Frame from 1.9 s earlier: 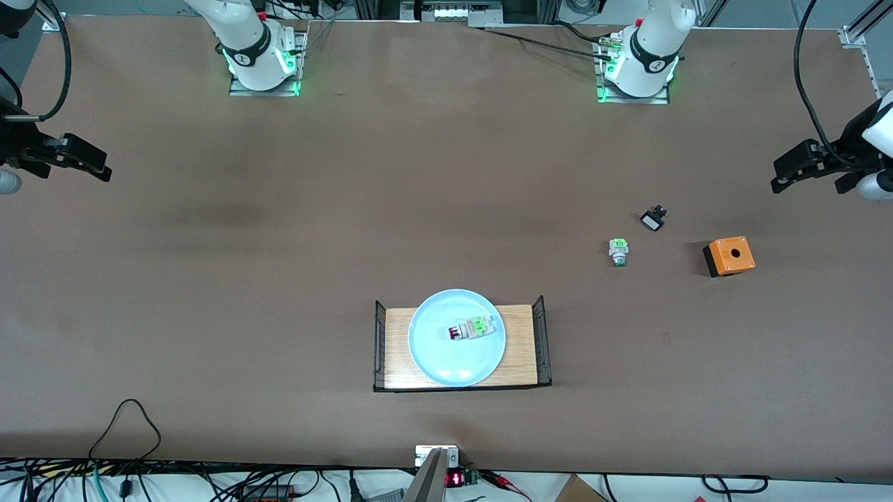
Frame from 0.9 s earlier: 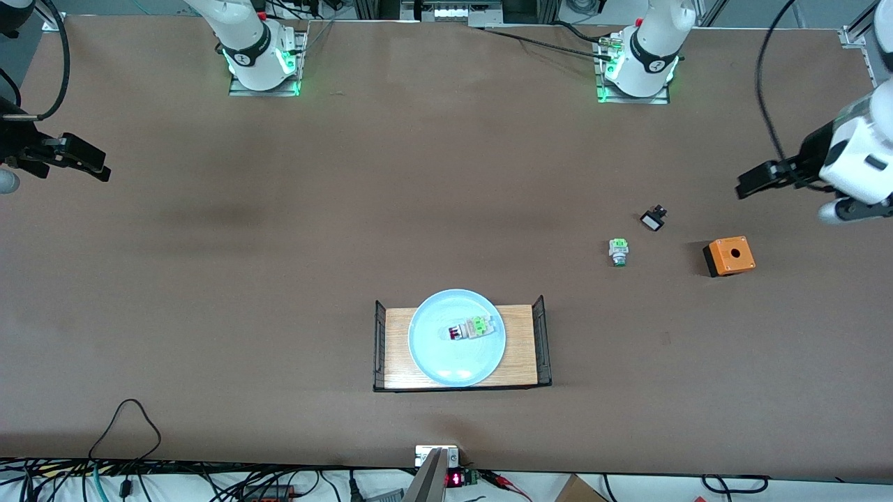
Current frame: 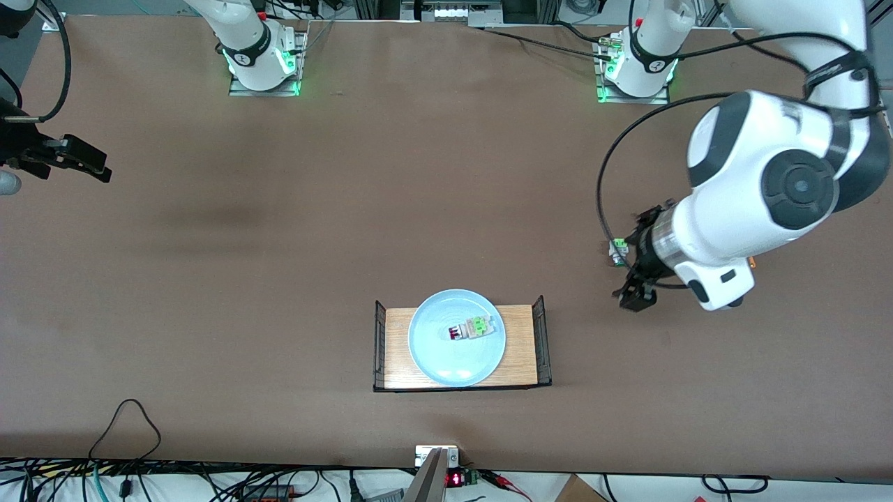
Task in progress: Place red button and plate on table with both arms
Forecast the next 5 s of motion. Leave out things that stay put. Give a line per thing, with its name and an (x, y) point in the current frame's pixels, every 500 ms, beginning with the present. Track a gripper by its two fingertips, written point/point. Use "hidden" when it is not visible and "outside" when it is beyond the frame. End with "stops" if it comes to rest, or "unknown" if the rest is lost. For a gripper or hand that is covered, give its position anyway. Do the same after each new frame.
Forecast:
red push button: (472, 329) (472, 329) (472, 329) (472, 329) (472, 329) (472, 330) (476, 335) (479, 340) (495, 339) (558, 344) (620, 335)
robot's left gripper: (618, 293)/(628, 245) (563, 321)/(554, 271) (510, 325)/(504, 278) (486, 333)/(481, 290) (476, 346)/(472, 304) (479, 350)/(474, 310) (476, 344)/(474, 321) (479, 350)/(477, 331) (504, 353)/(501, 331) (563, 361)/(568, 339) (625, 351)/(635, 334)
robot's right gripper: (50, 174)/(106, 177) (51, 175)/(107, 178) (53, 177)/(109, 180) (58, 180)/(113, 183) (66, 185)/(119, 188) (64, 185)/(118, 188) (64, 185)/(118, 189) (80, 184)/(131, 187) (97, 184)/(146, 186) (178, 181)/(221, 192) (246, 200)/(289, 213)

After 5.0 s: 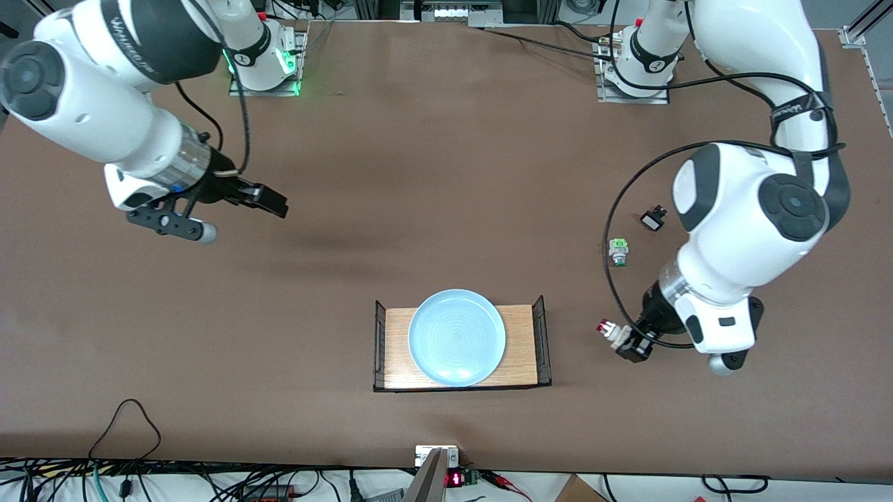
red push button: (617, 336) (662, 320) (692, 311) (705, 312) (687, 322) stops
robot's left gripper: (621, 353)/(632, 335) (660, 335)/(675, 323) (688, 321)/(704, 313) (700, 318)/(717, 314) (680, 328)/(696, 326) (676, 330)/(700, 327) (690, 334)/(727, 331) (724, 321)/(768, 315) (768, 288)/(819, 283) (782, 250)/(840, 250) (784, 207)/(846, 210)
robot's right gripper: (241, 201)/(284, 213) (336, 218)/(375, 236) (369, 259)/(399, 285) (401, 274)/(423, 304) (407, 282)/(428, 311) (409, 284)/(428, 310) (412, 289)/(427, 309) (413, 290)/(427, 309) (415, 291)/(426, 308) (420, 297)/(424, 303) (423, 301)/(423, 302)

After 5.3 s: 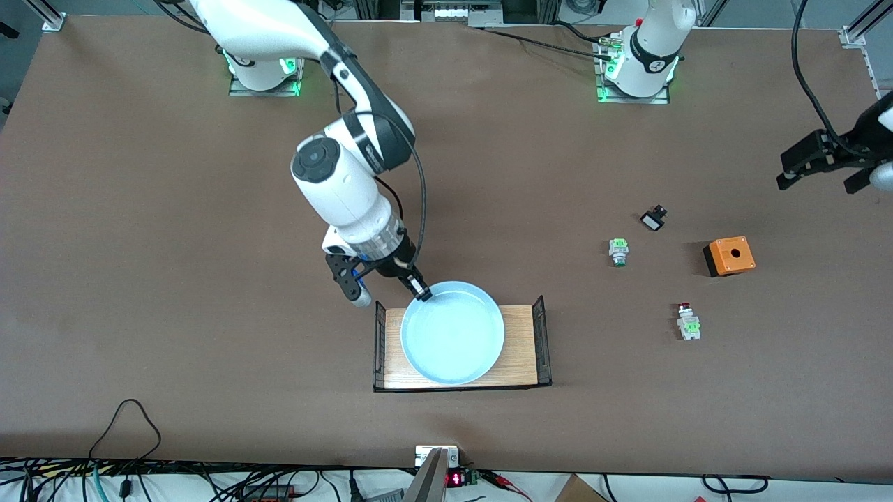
light blue plate: (452, 332) (415, 304) (344, 291) (300, 279) (267, 261) (245, 248) (240, 243) stops
robot's left gripper: (781, 184)/(844, 187) (784, 174)/(843, 173) (784, 171)/(844, 169) (783, 171)/(843, 170) (787, 169)/(849, 169) stops
robot's right gripper: (425, 295)/(426, 296) (392, 262)/(393, 263) (298, 259)/(299, 259) (262, 258)/(263, 259) (226, 248)/(227, 248) (204, 239)/(205, 239) (198, 242)/(199, 242) (203, 237)/(205, 237) (189, 237)/(214, 240) (181, 243)/(216, 248) (147, 236)/(191, 243)

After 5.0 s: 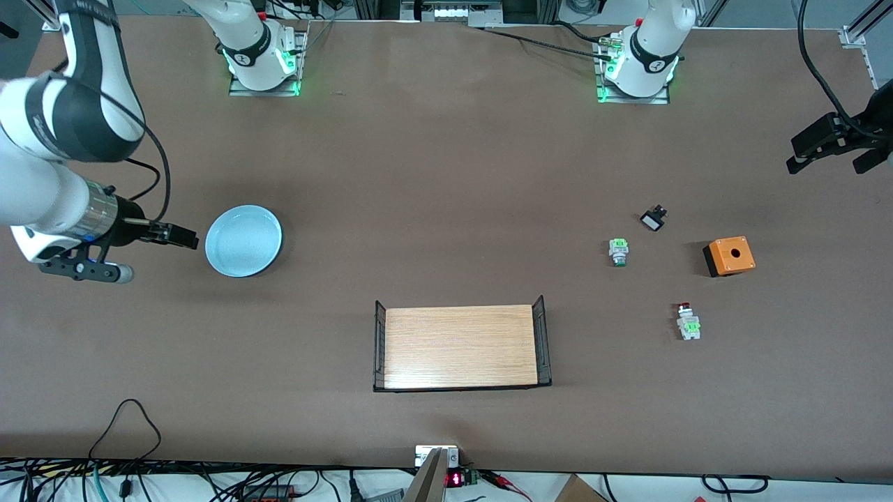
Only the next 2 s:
robot's right gripper: (150, 237)/(193, 244) (93, 221)/(143, 230) (43, 194)/(97, 203) (58, 192)/(112, 199) (58, 188)/(113, 194)

